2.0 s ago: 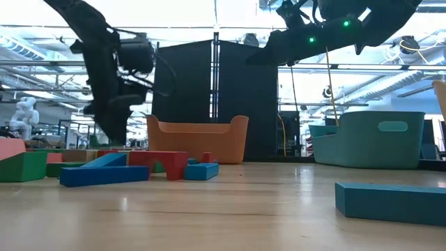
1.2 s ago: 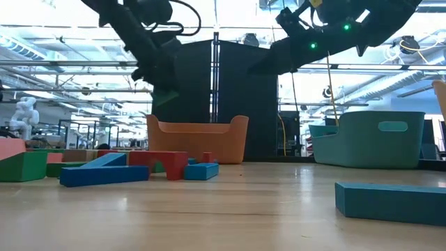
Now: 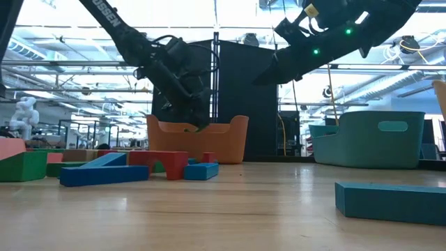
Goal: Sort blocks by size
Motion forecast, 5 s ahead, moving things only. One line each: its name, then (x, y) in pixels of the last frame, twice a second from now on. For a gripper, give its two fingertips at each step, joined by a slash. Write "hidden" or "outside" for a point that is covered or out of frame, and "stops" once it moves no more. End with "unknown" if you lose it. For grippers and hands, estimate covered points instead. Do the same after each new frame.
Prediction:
small blue block: hidden hidden hidden hidden hidden hidden hidden hidden hidden (147, 134) (177, 106)
robot's left gripper: (200, 125)/(208, 124) (199, 124)/(209, 124) (201, 111)/(207, 110) (176, 94)/(176, 91) (136, 113)/(126, 111) (127, 134)/(114, 134) (124, 151)/(110, 156) (123, 163)/(114, 167) (127, 161)/(124, 162) (157, 135)/(155, 135) (187, 103)/(188, 103)
robot's right gripper: (253, 84)/(256, 83) (252, 83)/(256, 82) (252, 83)/(256, 81) (252, 81)/(255, 80) (251, 79)/(254, 78) (250, 76)/(253, 75) (249, 71)/(252, 72) (249, 65)/(252, 67) stops

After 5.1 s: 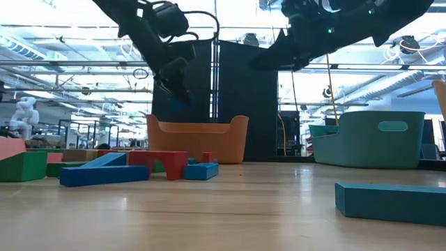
small blue block: (181, 102) (185, 125) hidden hidden hidden hidden hidden hidden hidden hidden hidden
robot's left gripper: (187, 103)/(188, 103) (191, 127)/(193, 127) (189, 131)/(193, 131) (196, 124)/(202, 124) (196, 123)/(201, 125) (196, 134)/(198, 134) (198, 121)/(199, 122) (199, 97)/(198, 95) (208, 136)/(207, 137) (219, 130)/(220, 131) (213, 116)/(214, 116)
robot's right gripper: (250, 65)/(252, 68) (251, 68)/(253, 71) (252, 71)/(253, 72) (255, 80)/(257, 80) (253, 78)/(255, 78) (255, 83)/(256, 84) (255, 81)/(255, 82) (262, 99)/(262, 100) stops

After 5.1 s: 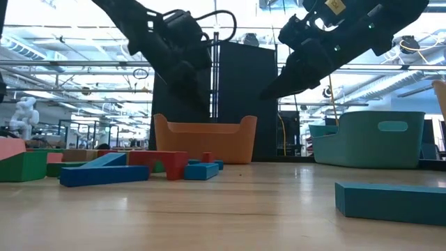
small red block: (196, 160) (196, 160) (196, 160) (196, 160) (197, 160) (197, 143) (197, 131) (197, 122) (197, 115) hidden hidden
robot's left gripper: (209, 116)/(208, 116) (204, 112)/(202, 110) (205, 140)/(199, 139) (198, 174)/(189, 181) (199, 174)/(194, 178) (203, 160)/(200, 162) (207, 121)/(208, 121) (204, 115)/(208, 115) (198, 116)/(203, 116) (198, 117)/(203, 117) (197, 122)/(201, 122)
robot's right gripper: (261, 96)/(260, 98) (260, 96)/(260, 98) (261, 95)/(260, 97) (261, 95)/(261, 97) (261, 95)/(261, 97) (261, 95)/(261, 97) (261, 95)/(261, 97) (260, 98)/(260, 99) (259, 100)/(259, 101) (249, 83)/(251, 85) (246, 102)/(248, 102)

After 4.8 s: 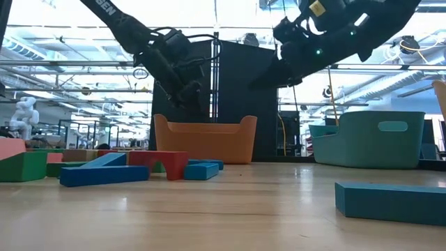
small green block: (161, 165) (161, 165) (161, 165) (161, 165) (161, 165) (161, 165) (161, 165) hidden (189, 132) (195, 110) (195, 110)
robot's left gripper: (199, 117)/(203, 117) (190, 119)/(194, 117) (179, 103)/(181, 100) (165, 115)/(159, 112) (167, 145)/(160, 146) (171, 159)/(165, 162) (173, 158)/(171, 159) (176, 156)/(175, 156) (188, 126)/(187, 126) (190, 108)/(191, 107) (186, 107)/(187, 107)
robot's right gripper: (248, 88)/(250, 89) (244, 111)/(246, 110) (239, 102)/(241, 102) (239, 103)/(242, 103) (240, 105)/(243, 105) (241, 105)/(242, 104) (240, 105)/(242, 103) (244, 111)/(245, 110) (243, 110)/(244, 108) (239, 102)/(241, 100) (236, 95)/(238, 93)

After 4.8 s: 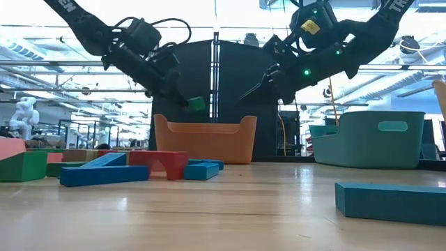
small green block: (195, 105) (194, 119) (192, 126) hidden hidden hidden hidden hidden hidden hidden hidden
small salmon-orange block: (152, 162) (152, 162) (152, 162) (152, 162) (152, 162) (152, 162) (152, 162) (152, 162) (150, 160) (151, 146) (170, 119)
robot's left gripper: (186, 104)/(187, 104) (186, 118)/(188, 118) (183, 123)/(185, 124) (181, 121)/(185, 123) (174, 86)/(176, 84) (149, 114)/(150, 109) (145, 150)/(148, 147) (140, 164)/(143, 163) (143, 162)/(144, 162) (150, 142)/(150, 141) (163, 121)/(164, 120)
robot's right gripper: (239, 102)/(241, 100) (232, 89)/(234, 87) (227, 82)/(230, 80) (233, 97)/(236, 97) (232, 95)/(236, 95) (230, 91)/(234, 91) (228, 86)/(231, 87) stops

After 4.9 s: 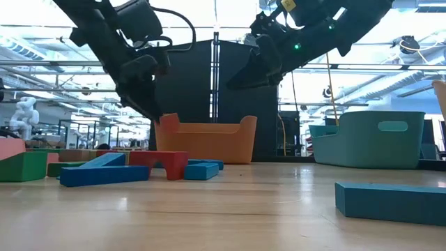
small salmon-orange block: (167, 123) (186, 102) (192, 104) (195, 123) (196, 135) hidden hidden hidden hidden hidden hidden
robot's left gripper: (161, 123)/(162, 122) (180, 102)/(181, 101) (185, 99)/(187, 98) (189, 119)/(190, 119) (189, 132)/(191, 133) (189, 132)/(191, 133) (189, 129)/(192, 130) (189, 98)/(190, 98) (174, 103)/(171, 101) (143, 126)/(134, 124) (120, 138)/(109, 136)

